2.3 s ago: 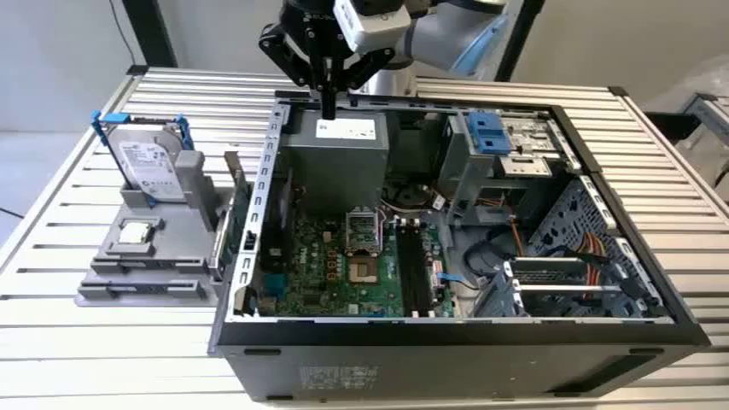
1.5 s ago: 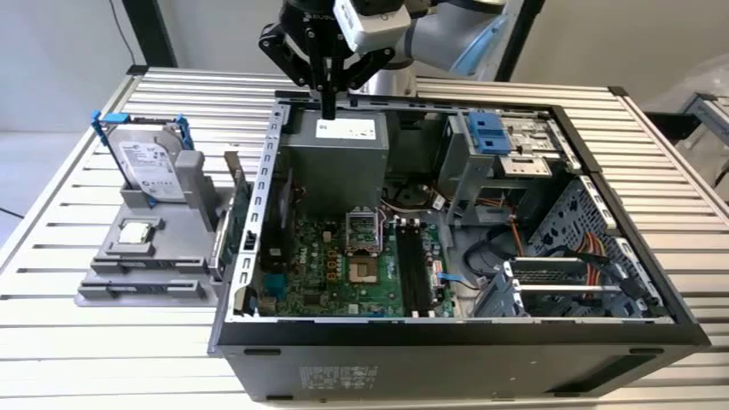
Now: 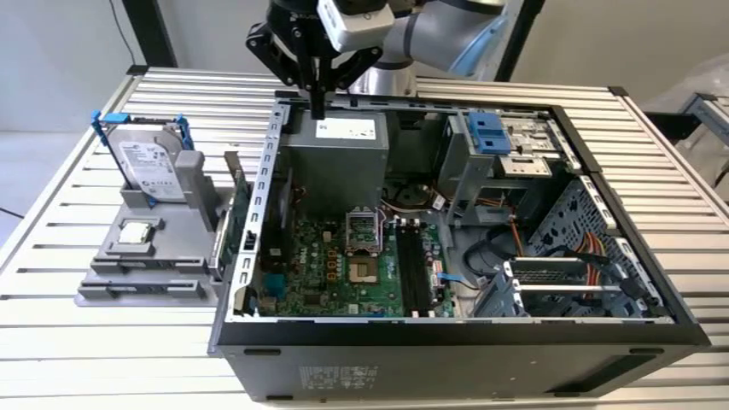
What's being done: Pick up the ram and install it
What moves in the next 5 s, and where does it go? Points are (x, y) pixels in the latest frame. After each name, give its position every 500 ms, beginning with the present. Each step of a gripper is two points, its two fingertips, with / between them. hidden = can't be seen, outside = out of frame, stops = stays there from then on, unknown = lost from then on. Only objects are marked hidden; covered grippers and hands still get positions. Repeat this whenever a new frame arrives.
gripper: (319, 114)/(319, 114) (311, 114)/(311, 114) (304, 114)/(304, 114) (296, 114)/(296, 114) (291, 114)/(291, 114) (286, 114)/(286, 114) (281, 114)/(281, 114) (275, 113)/(275, 113) (270, 113)/(270, 113) (264, 113)/(264, 113) (258, 113)/(258, 113)

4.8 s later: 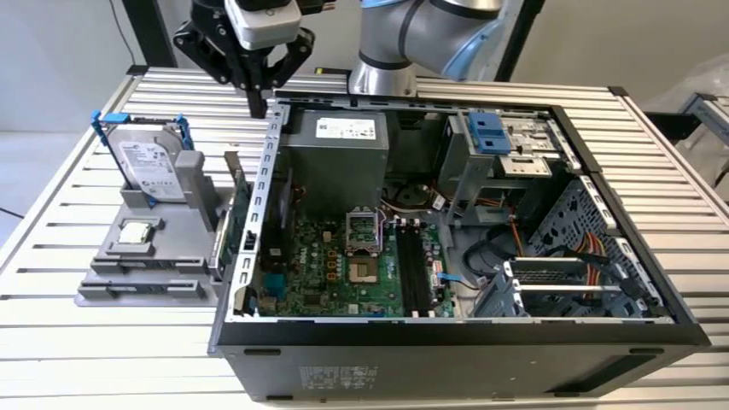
gripper: (260, 113)/(260, 113) (254, 113)/(254, 113) (247, 113)/(247, 113) (241, 113)/(241, 113) (234, 113)/(234, 113) (228, 113)/(228, 113) (219, 112)/(219, 112) (210, 112)/(210, 112) (201, 112)/(201, 112) (194, 112)/(194, 112) (186, 112)/(186, 112)

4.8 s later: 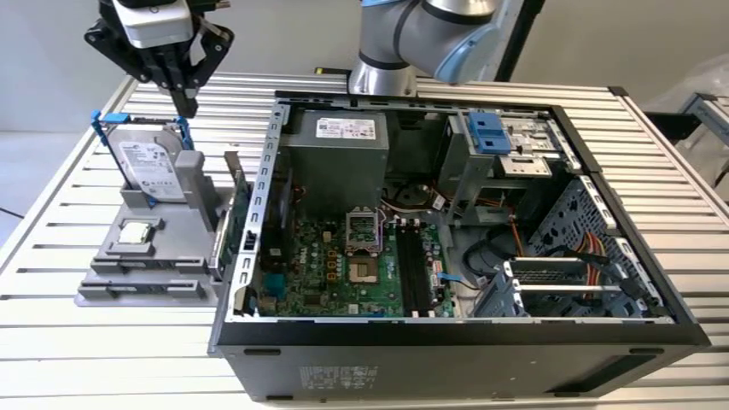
gripper: (189, 112)/(189, 112) (182, 112)/(182, 112) (174, 112)/(174, 112) (166, 112)/(166, 112) (157, 111)/(157, 111) (148, 111)/(148, 111) (140, 111)/(140, 111) (133, 111)/(133, 111) stops

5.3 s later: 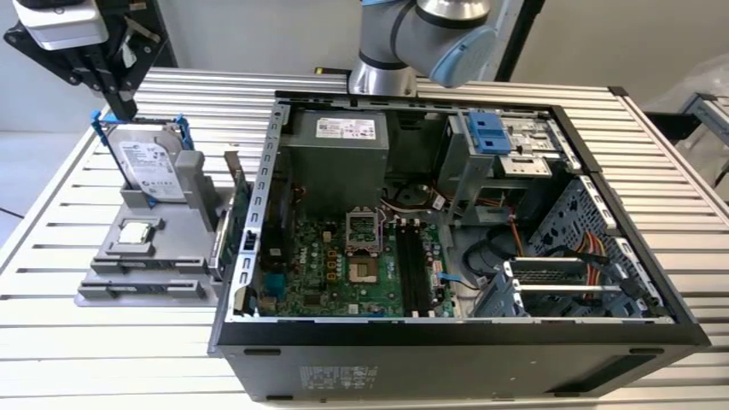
gripper: (128, 115)/(128, 115) (124, 120)/(124, 120) (122, 125)/(122, 125) (119, 130)/(119, 130) (116, 136)/(116, 136) (113, 141)/(113, 141) (110, 145)/(110, 145) (108, 150)/(108, 150) (106, 153)/(106, 153) (102, 157)/(102, 157) (94, 161)/(94, 161)

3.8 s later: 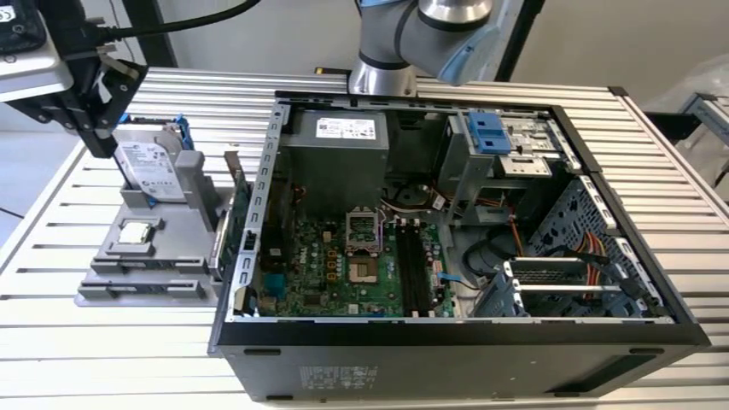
gripper: (107, 152)/(107, 152) (104, 156)/(104, 156) (97, 160)/(97, 160) (91, 164)/(91, 164) (87, 167)/(87, 167) stops

